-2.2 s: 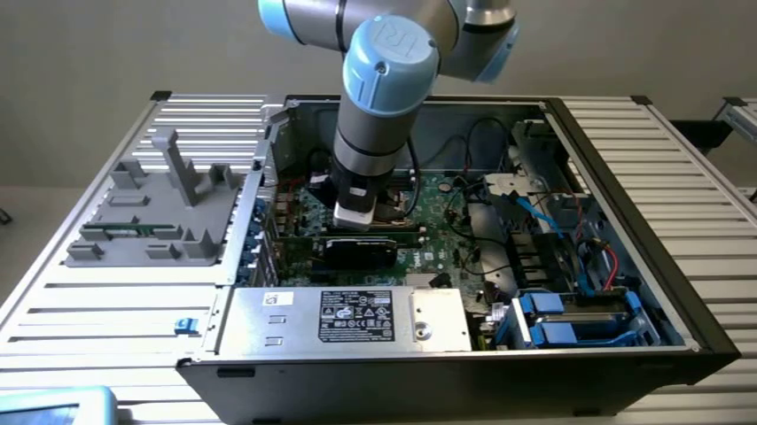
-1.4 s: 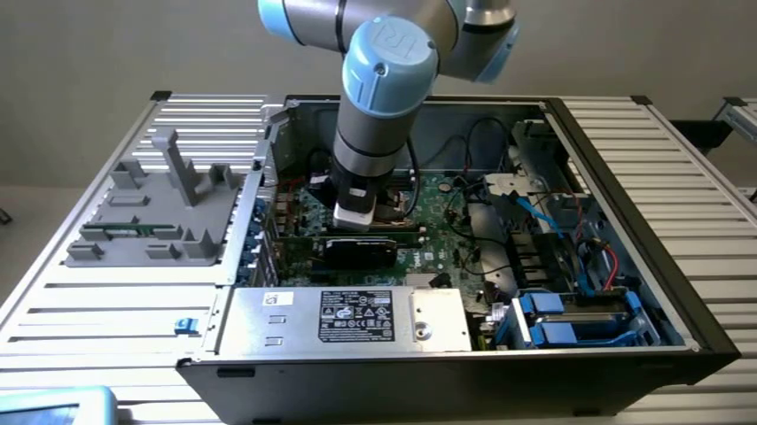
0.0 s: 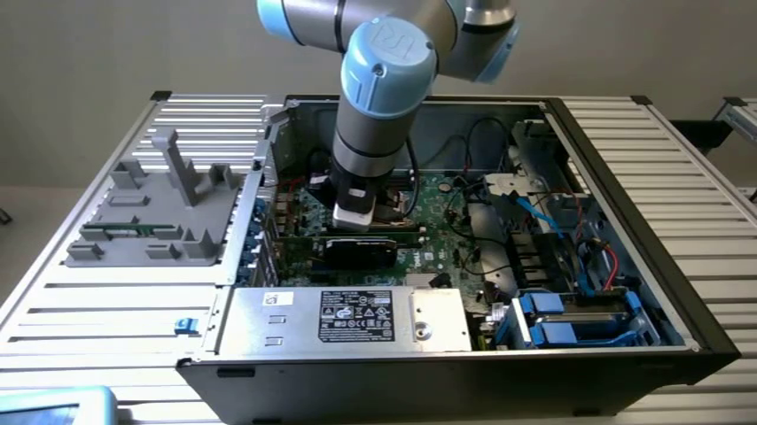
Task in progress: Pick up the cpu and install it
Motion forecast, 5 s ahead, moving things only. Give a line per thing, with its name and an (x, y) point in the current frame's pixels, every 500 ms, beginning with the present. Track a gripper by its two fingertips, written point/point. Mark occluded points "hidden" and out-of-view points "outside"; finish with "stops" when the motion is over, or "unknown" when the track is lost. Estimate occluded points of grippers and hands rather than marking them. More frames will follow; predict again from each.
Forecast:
gripper: (347, 220)/(348, 220) (347, 220)/(348, 220) (347, 220)/(348, 220) (347, 221)/(348, 221) (347, 214)/(348, 214) (348, 203)/(348, 203) (350, 193)/(351, 193) (352, 186)/(353, 187) (353, 187)/(354, 187) (355, 187)/(356, 187) (360, 186)/(360, 186)

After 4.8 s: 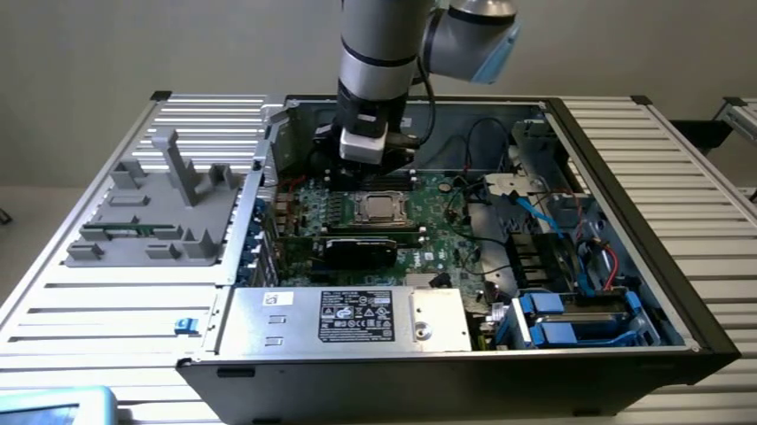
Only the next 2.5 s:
gripper: (358, 186)/(358, 187) (363, 186)/(364, 186) (369, 186)/(370, 186) (374, 182)/(375, 182) (376, 176)/(378, 176) (380, 173)/(381, 173)

